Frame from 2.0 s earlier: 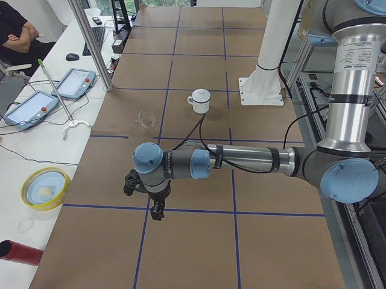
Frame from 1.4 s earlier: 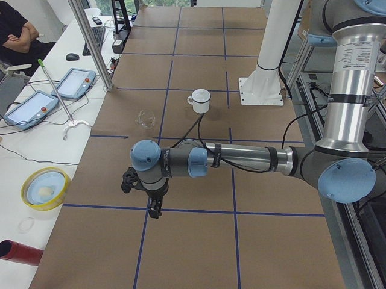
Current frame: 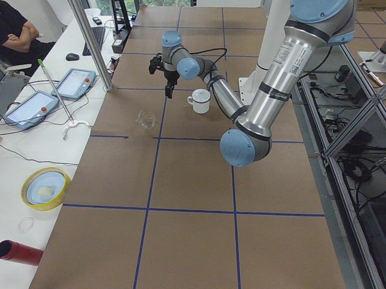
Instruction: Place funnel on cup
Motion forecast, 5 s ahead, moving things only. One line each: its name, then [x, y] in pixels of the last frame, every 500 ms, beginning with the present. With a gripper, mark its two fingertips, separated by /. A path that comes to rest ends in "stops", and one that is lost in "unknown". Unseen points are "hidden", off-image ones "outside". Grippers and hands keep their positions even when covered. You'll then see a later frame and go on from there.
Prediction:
white round lid: [201, 95] [201, 95] [201, 95] [201, 94] [201, 93] [199, 98] [193, 110] [188, 122] [187, 125] stops
robot's left gripper: [172, 98]/[176, 85] [195, 94]/[195, 82] [201, 96]/[200, 86] [201, 95]/[200, 88] [200, 94]/[200, 90] [200, 89]/[199, 85] [192, 97]/[192, 93] [188, 119]/[188, 115] [187, 127]/[187, 122] [184, 122]/[184, 109] [169, 109]/[163, 96]

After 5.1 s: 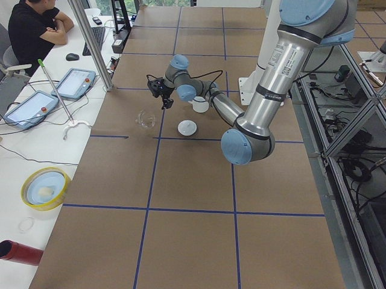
clear funnel: [146, 120] [146, 120] [145, 119] [145, 115] [153, 100] [161, 85] [187, 80] [195, 82] [203, 85] [202, 93] [201, 94]
robot's left gripper: [164, 109]/[157, 96] [148, 117]/[140, 104] [145, 119]/[138, 108] [141, 108]/[140, 107] [141, 93]/[141, 92] [156, 75]/[156, 74] [187, 73]/[187, 72] [201, 78]/[201, 77] [200, 79]/[200, 79] [198, 85]/[196, 81] [199, 86]/[194, 77]

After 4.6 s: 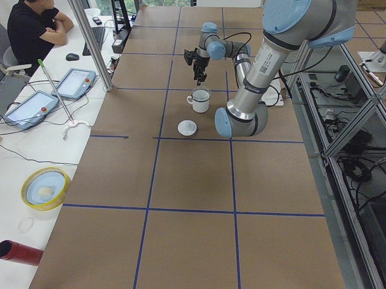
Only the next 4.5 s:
robot's left gripper: [198, 86]/[196, 81] [199, 86]/[194, 76] [178, 83]/[178, 71] [147, 119]/[153, 106] [152, 183]/[161, 165] [160, 211]/[166, 189] [162, 216]/[167, 193] stops

